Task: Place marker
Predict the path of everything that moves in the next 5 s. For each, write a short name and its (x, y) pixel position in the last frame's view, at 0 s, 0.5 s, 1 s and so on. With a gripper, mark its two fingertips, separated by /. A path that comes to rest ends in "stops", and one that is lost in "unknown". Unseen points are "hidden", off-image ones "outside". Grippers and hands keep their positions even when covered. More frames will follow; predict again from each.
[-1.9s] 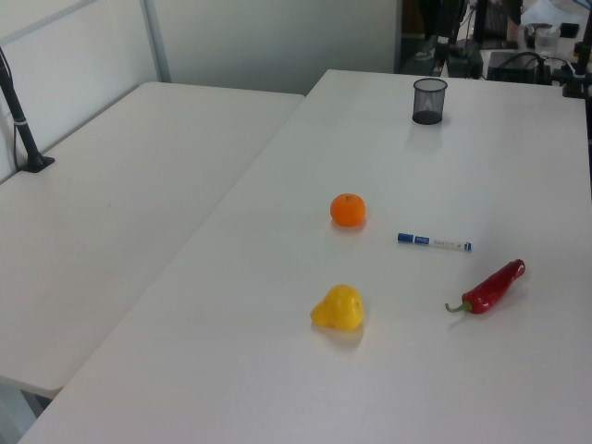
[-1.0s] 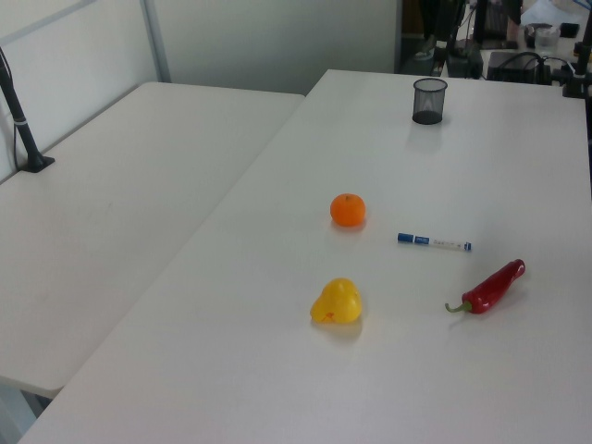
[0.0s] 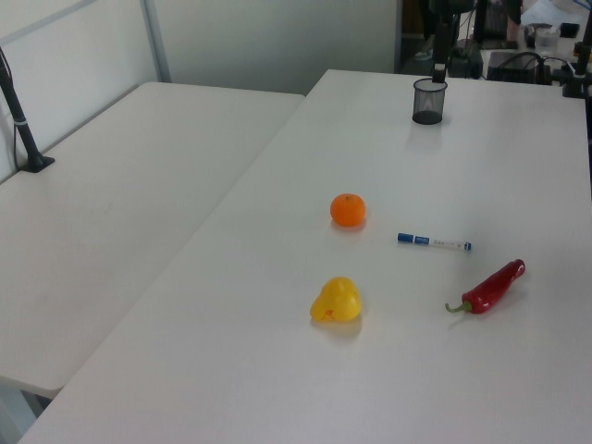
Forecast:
blue and white marker: (434, 242) (434, 242) (434, 242) (434, 242) (434, 242) (434, 242) (433, 241) (430, 234) (428, 196) (419, 147) (414, 111)
gripper: (444, 67)/(438, 82) (443, 112)/(442, 129) (447, 155)/(451, 173) (440, 184)/(445, 205) (428, 207)/(431, 230) (420, 223)/(422, 245) (418, 237)/(419, 243) (417, 236)/(417, 241) (414, 197)/(414, 201) (404, 145)/(403, 148) (403, 110)/(402, 113)

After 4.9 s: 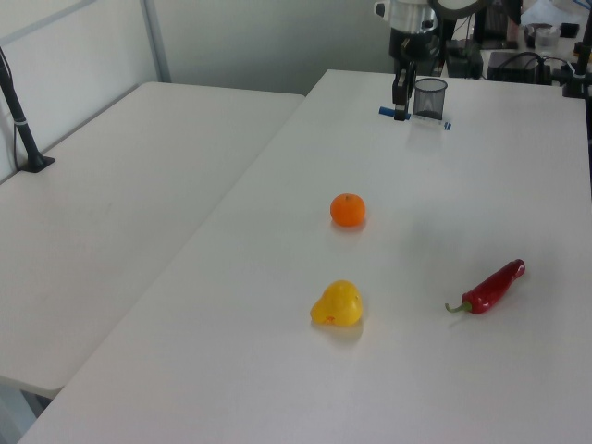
blue and white marker: (414, 118) (413, 91) (413, 65) (417, 46) (427, 36) (433, 40) (431, 58) (425, 74) (424, 91) (426, 96) (426, 96)
gripper: (401, 117)/(400, 120) (401, 87)/(398, 90) (401, 56)/(398, 58) (408, 35)/(405, 37) (421, 25)/(417, 27) (434, 27)/(430, 29) (428, 46)/(424, 48) (418, 59)/(414, 61) (422, 58)/(410, 63) (425, 55)/(402, 66) (435, 32)/(411, 43)

